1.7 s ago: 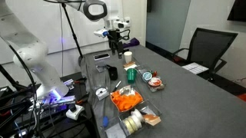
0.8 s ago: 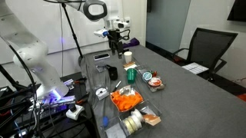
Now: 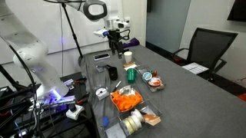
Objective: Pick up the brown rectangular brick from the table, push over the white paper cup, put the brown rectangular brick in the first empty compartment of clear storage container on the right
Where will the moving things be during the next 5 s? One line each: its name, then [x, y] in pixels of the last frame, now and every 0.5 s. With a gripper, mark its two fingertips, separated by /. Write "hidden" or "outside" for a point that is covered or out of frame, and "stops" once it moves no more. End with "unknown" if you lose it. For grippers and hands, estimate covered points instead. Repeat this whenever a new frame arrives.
gripper: [121, 58]/[114, 55] [121, 58]/[114, 55] [120, 57]/[114, 55] [121, 55]/[116, 52] [123, 59]/[118, 57] [124, 61]/[119, 59] [125, 64]/[121, 60] [125, 63]/[121, 60] [125, 64]/[121, 61] [127, 65]/[124, 62] [128, 66]/[125, 63]

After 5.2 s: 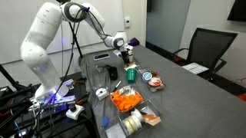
brown rectangular brick: [129, 64] [130, 65] [129, 65] [128, 65] [126, 60] [124, 54] [123, 52] [126, 56] [128, 61] [129, 60] [131, 60]
gripper: [128, 66]/[125, 64] [128, 66]/[126, 64] [127, 66]/[126, 65] [126, 66]/[124, 65] [125, 63]/[123, 62] [122, 57]/[120, 56] [120, 47]/[119, 47] [121, 57]/[121, 55] [125, 60]/[126, 59] [128, 57]/[128, 55] [129, 57]/[129, 56]

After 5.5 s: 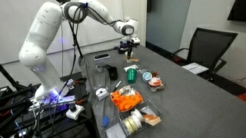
brown rectangular brick: [132, 59] [131, 63] [129, 61] [128, 61] [129, 60] [133, 57] [134, 53] [132, 53] [133, 53] [134, 57] [138, 60]
gripper: [129, 59]/[129, 57] [128, 64]/[129, 62] [126, 61]/[127, 59] [125, 62]/[125, 59] [126, 62]/[126, 60] [132, 59]/[131, 56] [130, 54]/[130, 51] [129, 53]/[131, 50] [129, 53]/[131, 51] [130, 57]/[132, 54] [134, 59]/[137, 57]

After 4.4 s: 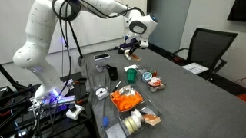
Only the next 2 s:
brown rectangular brick: [133, 56] [138, 59] [140, 63] [141, 66] [142, 69]
gripper: [130, 56]/[132, 53] [134, 58]/[136, 56] [136, 62]/[139, 60] [138, 65]/[141, 63] [139, 68]/[143, 64]

